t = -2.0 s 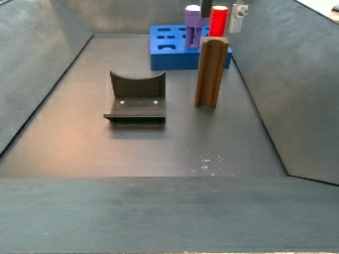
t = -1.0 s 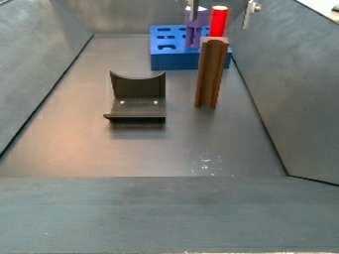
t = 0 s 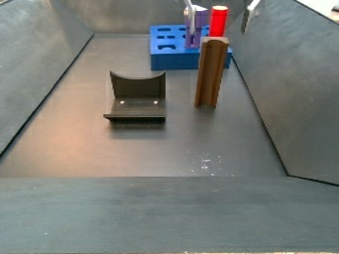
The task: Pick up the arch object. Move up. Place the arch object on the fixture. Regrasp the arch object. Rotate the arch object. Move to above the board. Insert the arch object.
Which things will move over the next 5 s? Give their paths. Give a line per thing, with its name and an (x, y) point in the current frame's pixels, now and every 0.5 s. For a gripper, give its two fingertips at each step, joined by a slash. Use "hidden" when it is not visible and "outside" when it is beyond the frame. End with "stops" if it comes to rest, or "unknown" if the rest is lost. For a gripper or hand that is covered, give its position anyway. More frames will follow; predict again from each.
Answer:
brown arch block: (211, 72) (211, 72) (217, 64) (225, 51) (233, 35) (241, 20) (242, 9) (233, 4) hidden hidden hidden
gripper: (195, 32)/(239, 32) (193, 54)/(234, 54) (205, 58)/(224, 58) (215, 34)/(236, 34) (225, 6)/(247, 6) outside outside outside outside outside outside

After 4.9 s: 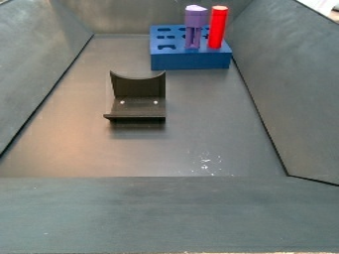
brown arch block: hidden (173, 4) (170, 6) (166, 10) (165, 17) (167, 22) (166, 22) (165, 22) (163, 22) (168, 23) (168, 23)
gripper: outside outside outside outside outside (158, 6)/(172, 6) (160, 5)/(174, 5) (157, 9)/(171, 9) (156, 10)/(171, 10) (160, 11)/(175, 12) (161, 14)/(176, 14)

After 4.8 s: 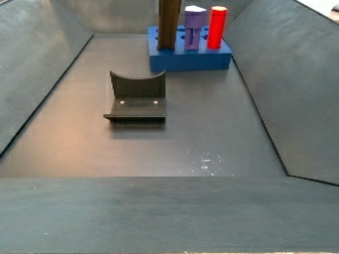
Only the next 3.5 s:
gripper: (161, 12)/(176, 13) (161, 12)/(176, 13) (162, 9)/(177, 10) (162, 11)/(177, 12) (165, 14)/(179, 15) (167, 14)/(180, 15) (168, 17)/(181, 17) (166, 17)/(179, 17)

